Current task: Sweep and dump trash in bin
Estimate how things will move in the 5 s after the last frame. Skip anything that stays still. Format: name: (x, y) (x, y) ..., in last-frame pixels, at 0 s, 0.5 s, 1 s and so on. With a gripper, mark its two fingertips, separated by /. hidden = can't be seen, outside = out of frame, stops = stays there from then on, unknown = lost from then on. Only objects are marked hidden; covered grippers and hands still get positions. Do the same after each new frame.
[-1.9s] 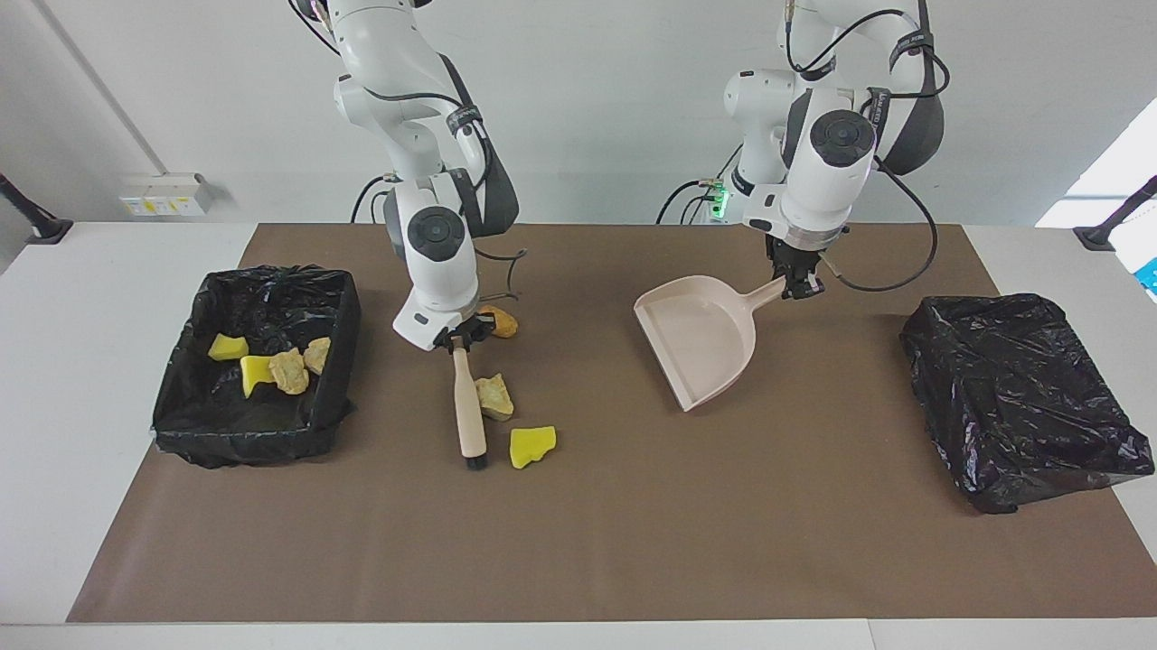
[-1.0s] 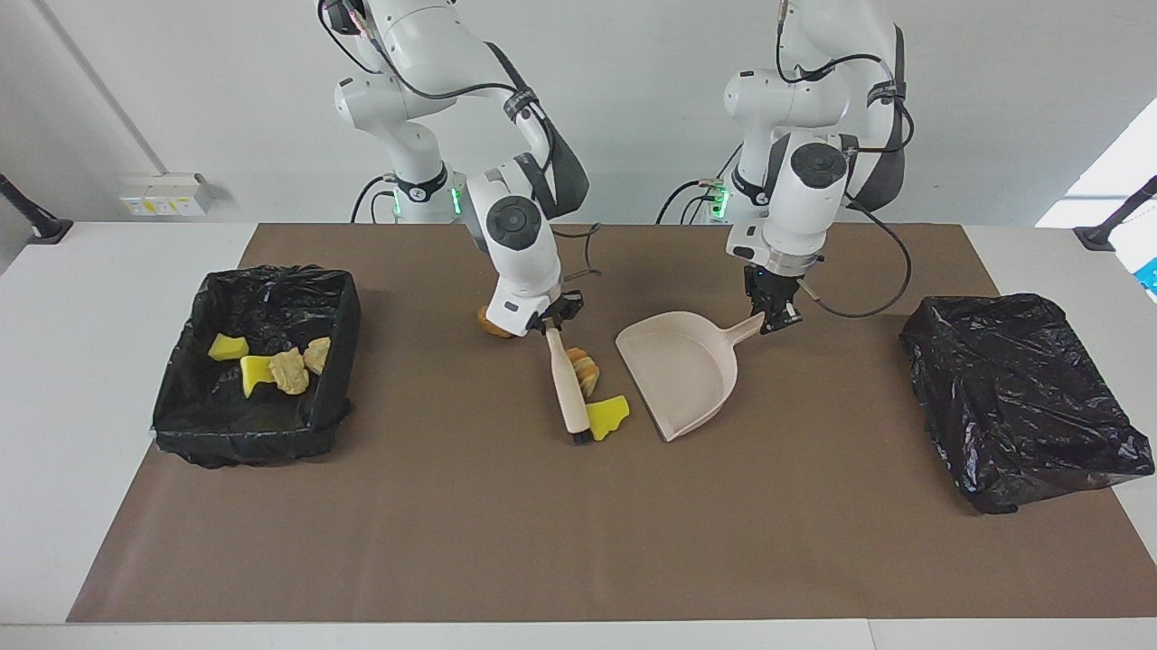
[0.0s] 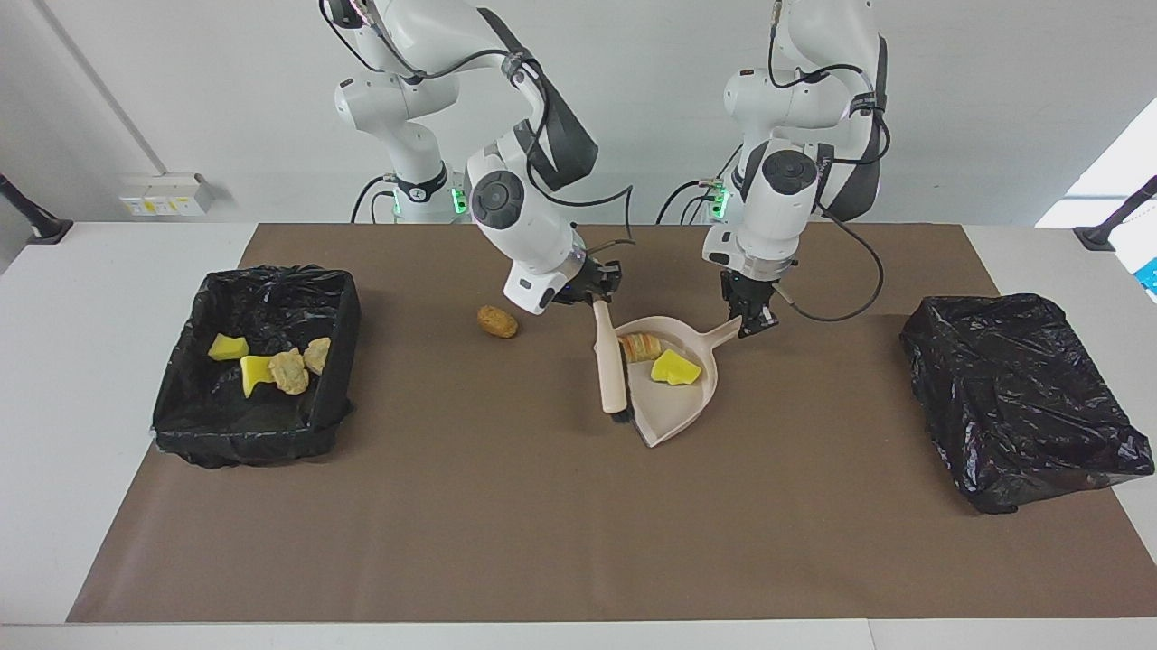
beige hand brush: (611, 361) (510, 329) (464, 293) (481, 289) (556, 315) (609, 322) (587, 319) (571, 313) (604, 287) (629, 273) (628, 273)
beige dustpan: (662, 377) (636, 355) (634, 354) (634, 354) (634, 354) (634, 354) (652, 363) (710, 349) (803, 322) (904, 304) (981, 302)
yellow sponge piece: (674, 368) (649, 352) (647, 350) (647, 350) (652, 347) (660, 352) (677, 360) (735, 349) (827, 327) (930, 311) (1008, 306)
striped croissant piece: (638, 347) (616, 326) (615, 325) (615, 325) (615, 325) (639, 329) (657, 338) (713, 326) (802, 302) (902, 284) (974, 282)
brown oval bread roll: (497, 321) (497, 321) (497, 321) (504, 323) (622, 361) (650, 372) (667, 382) (723, 370) (815, 347) (918, 330) (998, 327)
robot's left gripper: (733, 324)/(742, 336) (711, 314)/(718, 326) (711, 314)/(718, 326) (711, 314)/(718, 326) (712, 314)/(718, 326) (713, 314)/(719, 326) (726, 319)/(734, 331) (782, 307)/(790, 321) (898, 290)/(907, 305) (1006, 277)/(1016, 291) (1086, 263)/(1099, 277)
robot's right gripper: (594, 303)/(607, 299) (511, 268)/(525, 269) (486, 237)/(497, 241) (499, 237)/(510, 240) (563, 262)/(574, 264) (608, 271)/(620, 269) (576, 267)/(588, 264) (547, 261)/(560, 258) (591, 240)/(603, 239) (618, 235)/(629, 235) (611, 236)/(641, 235)

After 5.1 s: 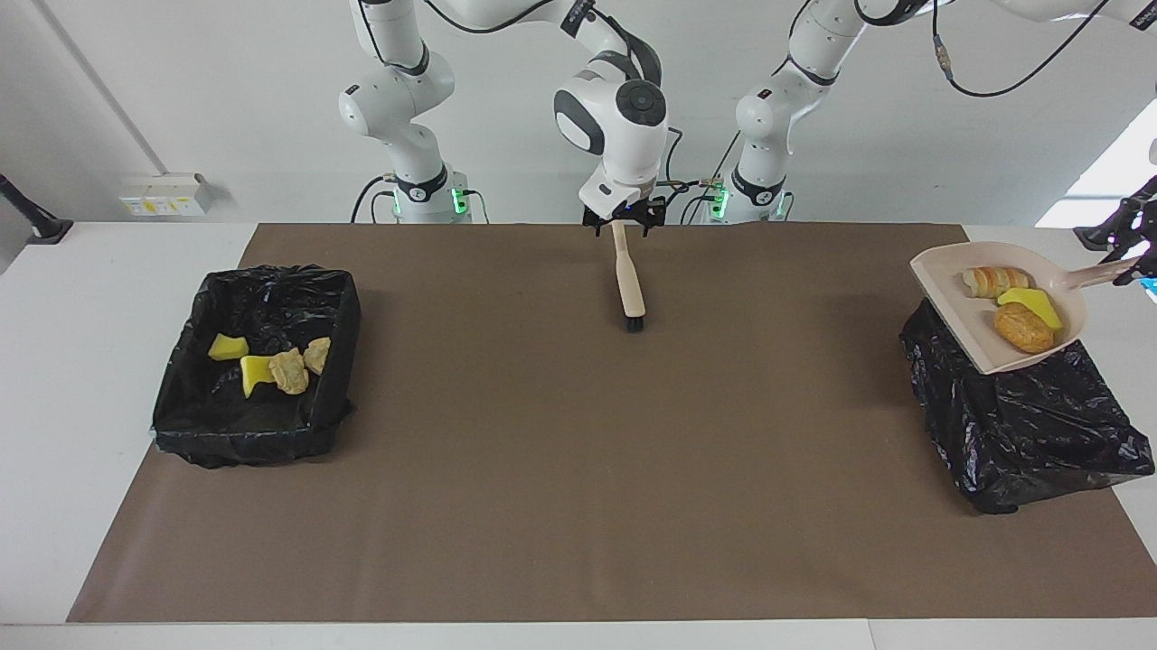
beige dustpan: (1003, 302) (1069, 327) (1071, 332) (1068, 336) (1071, 335) (1090, 341) (1110, 350) (1105, 359) (1088, 359) (1025, 363) (916, 381)
yellow sponge piece: (1030, 305) (1103, 325) (1091, 332) (1071, 338) (1052, 343) (1046, 358) (1038, 371) (1022, 374) (1015, 374) hidden hidden
striped croissant piece: (994, 282) (1062, 303) (1046, 313) (1023, 321) (998, 327) (992, 330) (996, 333) (998, 334) (998, 334) hidden hidden
brown oval bread roll: (1021, 327) (1095, 349) (1079, 358) (1054, 366) (1009, 381) (990, 387) (991, 386) (988, 386) (987, 386) hidden hidden
robot's left gripper: (1108, 267)/(1121, 281) outside outside outside outside outside outside outside outside (1131, 264)/(1155, 276) (943, 286)/(966, 294)
robot's right gripper: (600, 234)/(642, 234) (553, 238)/(604, 231) (469, 262)/(524, 244) (357, 288)/(417, 276) (249, 294)/(312, 295) (225, 251)/(289, 253) (228, 241)/(293, 242) stops

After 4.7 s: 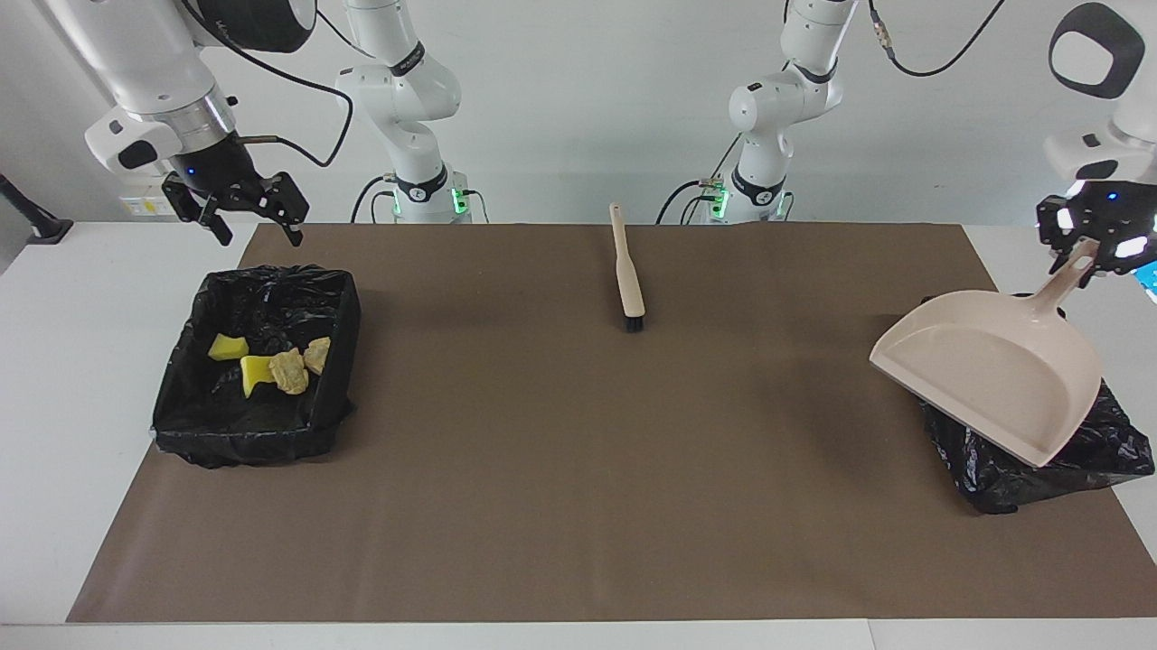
beige dustpan: (994, 367) (870, 389) (746, 411) (653, 434) (629, 446) stops
robot's left gripper: (1065, 271)/(1090, 282) (875, 292)/(897, 296) (727, 311)/(746, 314) (644, 350)/(661, 352) (633, 360)/(649, 363) (629, 360)/(646, 363) (627, 360)/(650, 363) (643, 354)/(693, 358) (771, 330)/(826, 327) (863, 299)/(921, 298) (899, 238)/(962, 236)

